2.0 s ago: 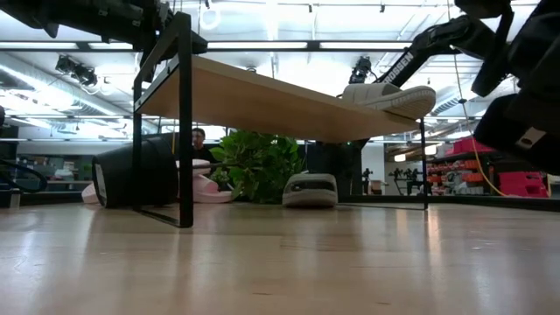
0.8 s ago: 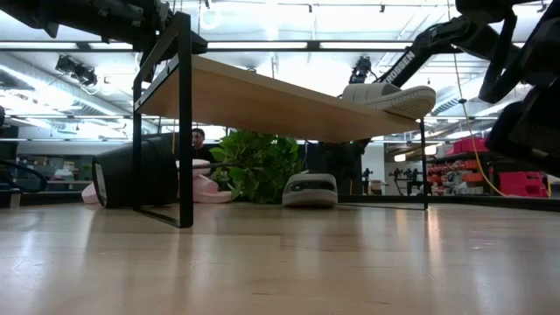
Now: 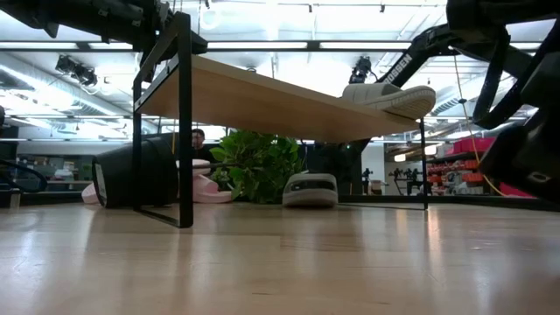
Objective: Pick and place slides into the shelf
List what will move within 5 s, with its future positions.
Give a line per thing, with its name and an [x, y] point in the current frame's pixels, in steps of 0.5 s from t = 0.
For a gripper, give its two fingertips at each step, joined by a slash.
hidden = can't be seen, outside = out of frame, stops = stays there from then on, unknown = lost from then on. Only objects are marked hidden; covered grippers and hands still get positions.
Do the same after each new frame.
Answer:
beige slide sandal: [310, 190] [315, 190] [321, 191] [326, 191] stops
robot's left gripper: [206, 49]/[207, 44] [206, 49]/[207, 44] [205, 50]/[206, 45] [204, 55]/[205, 50] [204, 55]/[205, 50] [204, 55]/[205, 50] [204, 55]/[205, 50] [204, 55]/[205, 50] [204, 55]/[205, 50] [204, 56]/[205, 50] [202, 62]/[204, 57]
robot's right gripper: [320, 195]/[321, 197] [318, 195]/[318, 195] [311, 190]/[311, 190] [306, 186]/[306, 186] [305, 174]/[305, 174] [317, 164]/[318, 165] [315, 165]/[319, 170] [319, 168]/[323, 173] [319, 172]/[322, 177] [324, 162]/[328, 168] [315, 127]/[318, 132]

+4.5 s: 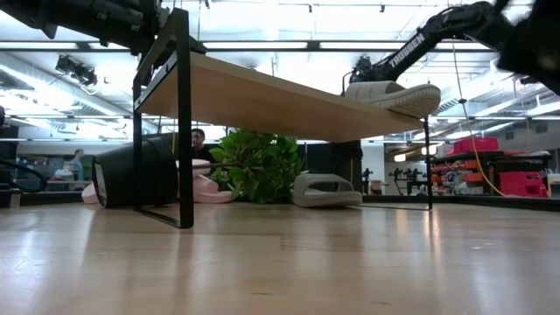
robot's left gripper: [204, 56]/[205, 50] [202, 62]/[204, 57] [200, 76]/[204, 70] [201, 53]/[205, 42] [191, 37]/[195, 28] [194, 53]/[199, 44] stops
robot's right gripper: [324, 162]/[328, 168] [315, 127]/[318, 132] [313, 127]/[318, 133] [316, 129]/[324, 137] [303, 114]/[312, 124] [311, 152]/[320, 160] [310, 177]/[317, 184] [311, 181]/[319, 188] [306, 184]/[315, 191] [308, 200]/[315, 206] [312, 202]/[313, 203]

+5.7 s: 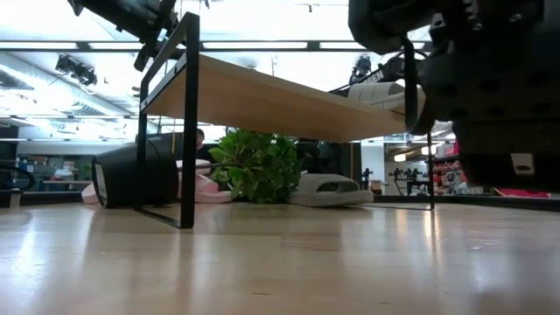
beige slide sandal: [328, 191] [328, 190] [327, 189] [317, 183] [315, 176] [319, 168] [315, 144] [304, 60] [315, 20] [325, 23] [337, 43]
wooden shelf with black metal frame: [281, 121] [281, 121] [285, 123] [290, 124] stops
robot's left gripper: [193, 59]/[199, 49] [192, 62]/[197, 52] [192, 62]/[197, 53] [192, 62]/[197, 53] [191, 63]/[197, 53] [191, 63]/[197, 53] [191, 63]/[197, 53] [192, 62]/[198, 52] [194, 59]/[199, 48] [198, 36]/[195, 19] [198, 26]/[194, 10]
robot's right gripper: [311, 195]/[312, 196] [309, 192]/[310, 192] [315, 189]/[316, 189] [312, 166]/[313, 166] [312, 164]/[313, 164] [323, 150]/[324, 150] [329, 112]/[331, 112] [320, 49]/[321, 50] [312, 35]/[313, 36] [314, 42]/[315, 44] [305, 60]/[306, 62]

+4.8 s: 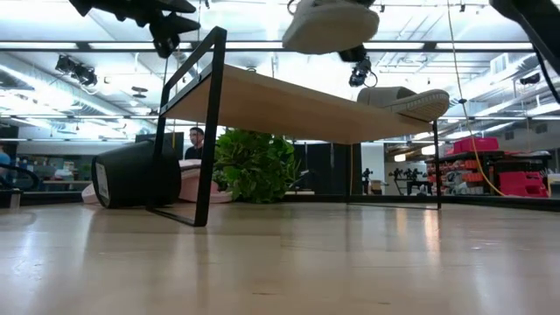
beige slide sandal: [331, 25] [347, 70] [353, 83] [357, 86] [365, 88] [371, 89] stops
robot's left gripper: [198, 26]/[194, 11] [199, 26]/[194, 11] [198, 26]/[195, 11] [198, 26]/[195, 11] [198, 26]/[195, 10] [198, 26]/[195, 11] [199, 27]/[195, 12] [200, 31]/[198, 18] [196, 48]/[196, 35] [187, 63]/[191, 50] [190, 73]/[194, 61]
robot's right gripper: [312, 48]/[313, 50] [307, 83]/[307, 85] [308, 92]/[308, 94] [307, 93]/[308, 95] [311, 101]/[311, 103] [309, 112]/[312, 117] [312, 103]/[317, 111] [326, 60]/[331, 69] [320, 48]/[324, 57] [316, 50]/[318, 59] [301, 48]/[303, 56]

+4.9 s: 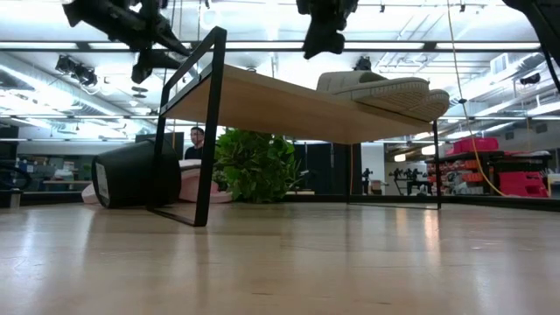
pink slide sandal: [145, 182] [145, 182] [145, 182] [145, 182] [145, 182] [145, 182] [144, 182] [141, 181] [145, 172] [158, 152] [184, 113]
robot's left gripper: [187, 68]/[191, 56] [189, 96]/[195, 88] [165, 125]/[170, 119] [162, 147]/[166, 141] [163, 161]/[172, 156] [166, 163]/[174, 156] [164, 172]/[172, 166] [163, 168]/[164, 167] [165, 150]/[165, 149] [170, 127]/[170, 127] [190, 85]/[190, 85]
robot's right gripper: [305, 50]/[306, 57] [300, 47]/[302, 55] [295, 45]/[297, 53] [295, 45]/[297, 53] [295, 45]/[297, 53] [295, 45]/[296, 53] [295, 45]/[296, 53] [295, 46]/[297, 54] [294, 46]/[296, 53] [293, 45]/[295, 53] [270, 23]/[273, 31]

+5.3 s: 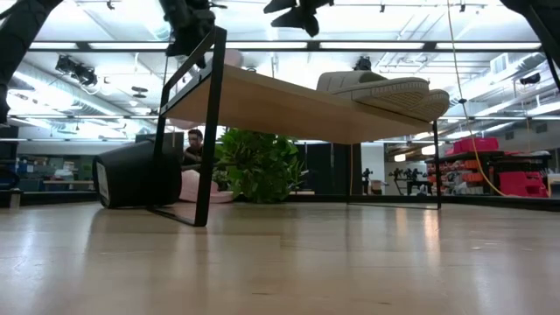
pink slide sandal: [205, 90] [218, 80] [228, 71] [232, 65] [236, 57] [243, 45] [244, 36] [246, 35] [251, 35] [256, 35] [259, 35]
robot's left gripper: [203, 67]/[203, 67] [218, 57]/[218, 57] [225, 42]/[225, 42] [226, 41]/[226, 41] [219, 31]/[221, 29] [207, 18]/[210, 15] [208, 14]/[210, 12] [217, 6]/[218, 4] [217, 5]/[218, 3] [214, 8]/[215, 6] [214, 8]/[215, 6]
robot's right gripper: [264, 9]/[269, 22] [257, 17]/[265, 36] [255, 20]/[263, 38] [256, 22]/[257, 26] [257, 18]/[258, 21] outside outside [258, 10]/[255, 9] outside outside [299, 19]/[295, 14]

